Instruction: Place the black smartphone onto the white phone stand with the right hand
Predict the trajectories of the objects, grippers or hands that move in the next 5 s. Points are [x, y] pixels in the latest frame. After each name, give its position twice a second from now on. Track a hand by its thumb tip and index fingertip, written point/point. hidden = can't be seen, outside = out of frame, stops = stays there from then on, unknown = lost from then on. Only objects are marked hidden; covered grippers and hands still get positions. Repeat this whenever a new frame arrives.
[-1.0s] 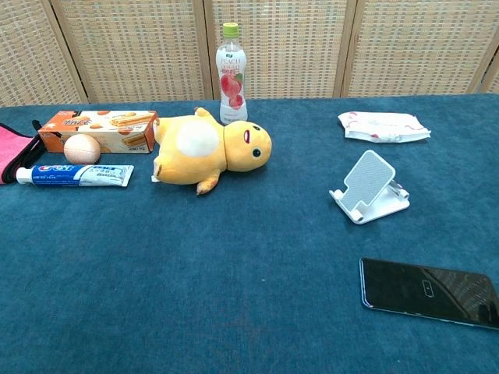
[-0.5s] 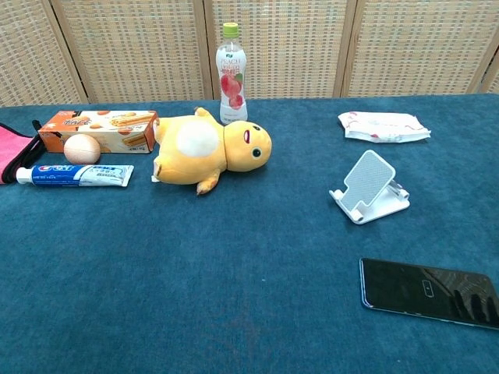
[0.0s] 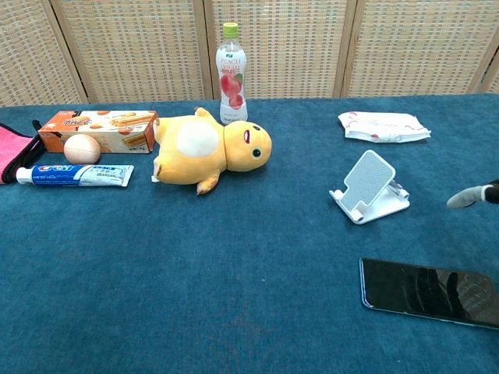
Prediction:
black smartphone: [431, 292] [431, 292] [431, 292] [431, 292] [431, 291] [437, 270] [424, 180] [406, 138] [402, 139] [407, 144] [401, 149]
right robot hand: [497, 308]/[448, 205] [460, 330]/[417, 241] [451, 331]/[413, 250] [444, 325]/[414, 254] [443, 323]/[421, 262] [452, 303]/[427, 243] [448, 210]/[412, 154] [432, 157]/[389, 110] [427, 152]/[380, 113] [436, 152]/[386, 121] [431, 155]/[379, 130]

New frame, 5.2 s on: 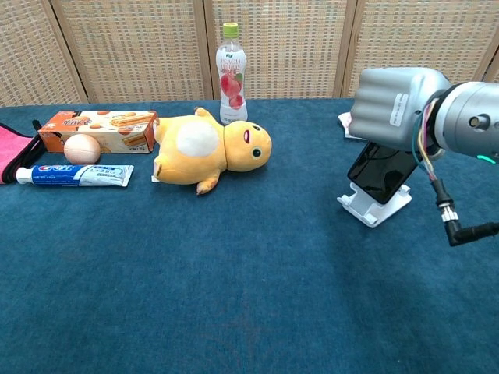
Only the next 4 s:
black smartphone: [396, 150] [388, 159] [383, 165] stops
right robot hand: [426, 157]/[372, 134] [415, 167]/[363, 147] [407, 174]/[356, 156] [407, 176]/[357, 158] [414, 177]/[348, 158] [421, 177]/[344, 158] [431, 176]/[342, 154] [445, 175]/[340, 146] [485, 175]/[395, 111]

